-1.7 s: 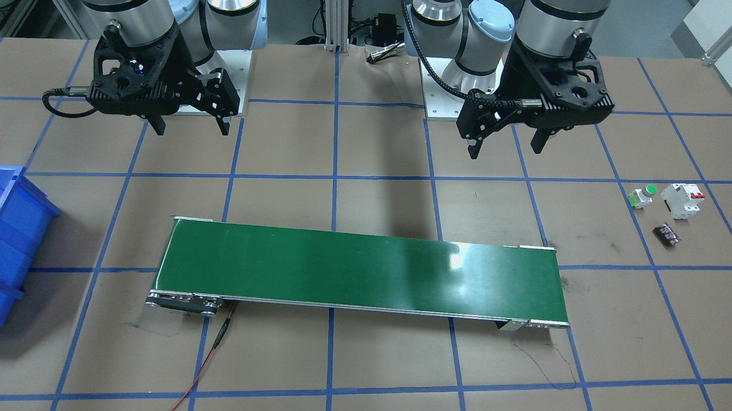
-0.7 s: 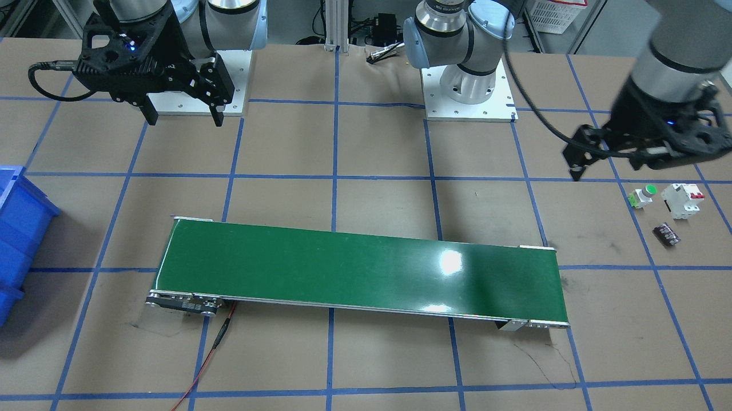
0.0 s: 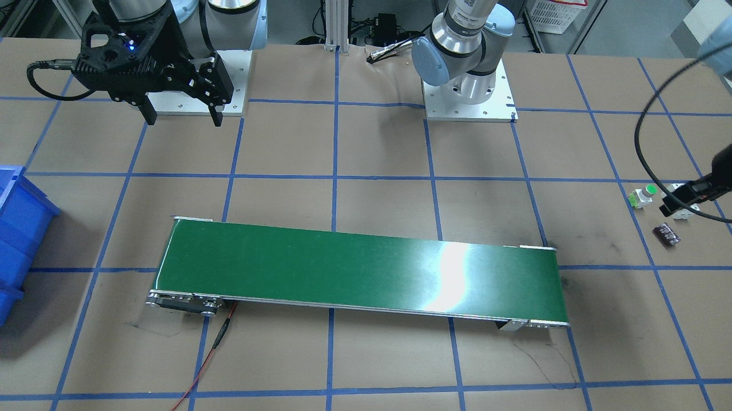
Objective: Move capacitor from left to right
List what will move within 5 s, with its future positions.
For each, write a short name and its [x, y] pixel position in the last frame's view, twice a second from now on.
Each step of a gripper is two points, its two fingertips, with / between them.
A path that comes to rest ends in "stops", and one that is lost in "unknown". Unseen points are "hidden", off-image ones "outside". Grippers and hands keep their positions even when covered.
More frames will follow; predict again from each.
dark cylindrical capacitor: [667, 235] [667, 235] [667, 235] [667, 235] [667, 235] [667, 235] [667, 235] [667, 236] [668, 244] [669, 251] [621, 264]
robot's left gripper: [704, 197]/[663, 212] [717, 216]/[683, 231] [711, 233]/[680, 248] [687, 236]/[661, 250] [672, 228]/[647, 241] [673, 228]/[646, 240] [674, 231]/[649, 241] [667, 234]/[650, 241] [669, 235]/[659, 238] [674, 244]/[663, 246] [631, 272]/[615, 272]
robot's right gripper: [217, 124]/[157, 122] [217, 124]/[157, 123] [212, 127]/[152, 125] [185, 134]/[126, 130] stops

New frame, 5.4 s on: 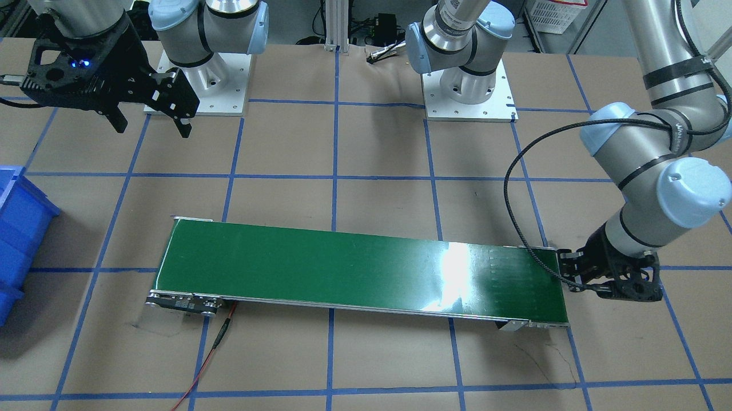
dark cylindrical capacitor: [571, 274] [557, 276] [543, 278] [530, 280] [515, 280] [497, 280] [476, 278] [454, 276] [432, 274] [414, 272] [395, 271]
robot's left gripper: [582, 279]/[567, 277] [553, 278]/[538, 277] [547, 278]/[532, 278] [542, 283]/[518, 285] [536, 266]/[492, 267] [539, 189]/[489, 191] [536, 153]/[482, 155] [543, 157]/[487, 159] [552, 160]/[493, 163] stops
robot's right gripper: [186, 134]/[127, 130] [186, 134]/[127, 130] [186, 134]/[127, 130] [185, 134]/[126, 130] [184, 134]/[124, 131] [188, 165]/[130, 162] [207, 216]/[156, 213] [218, 234]/[170, 232] [223, 241]/[177, 239] [240, 241]/[196, 241] [244, 241]/[201, 241]

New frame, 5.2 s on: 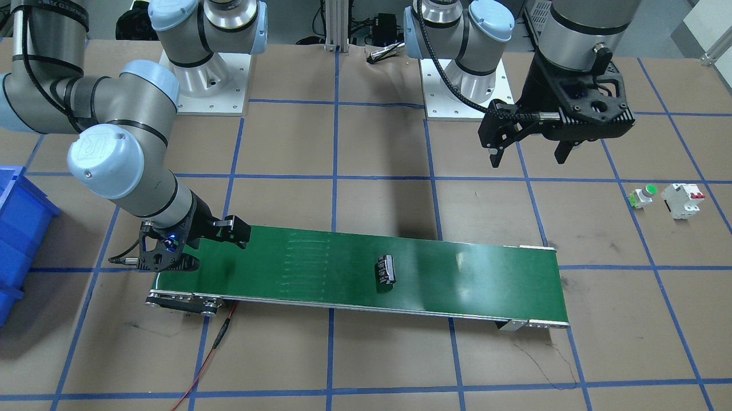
dark cylindrical capacitor: [385, 271] [368, 269] [349, 267] [328, 265] [306, 263] [284, 261] [263, 259] [243, 259] [225, 258] [201, 260] [118, 260]
robot's right gripper: [244, 243]/[200, 243] [245, 246]/[202, 246] [245, 247]/[202, 247] [245, 248]/[202, 248] [245, 249]/[202, 247] [245, 250]/[203, 248] [246, 250]/[204, 248] [247, 254]/[206, 252] [240, 255]/[208, 255] [221, 257]/[205, 258] [120, 262]/[100, 263]

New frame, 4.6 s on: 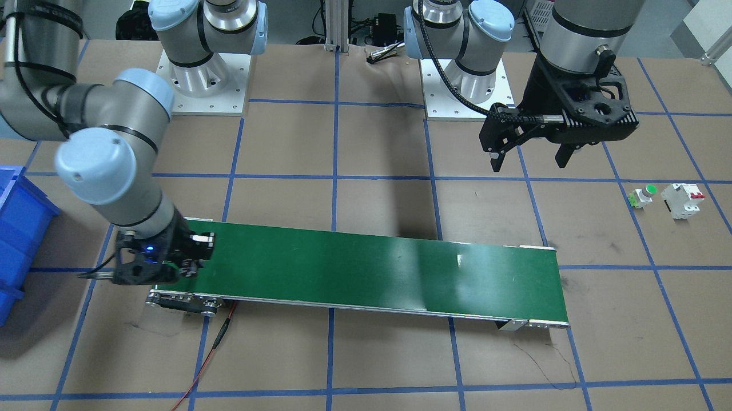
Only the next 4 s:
dark cylindrical capacitor: [191, 261] [89, 260] hidden hidden hidden hidden hidden hidden hidden
robot's right gripper: [205, 261]/[188, 261] [78, 258]/[57, 260] outside outside outside outside [87, 142]/[20, 154] [206, 123]/[144, 129] [232, 118]/[171, 123]

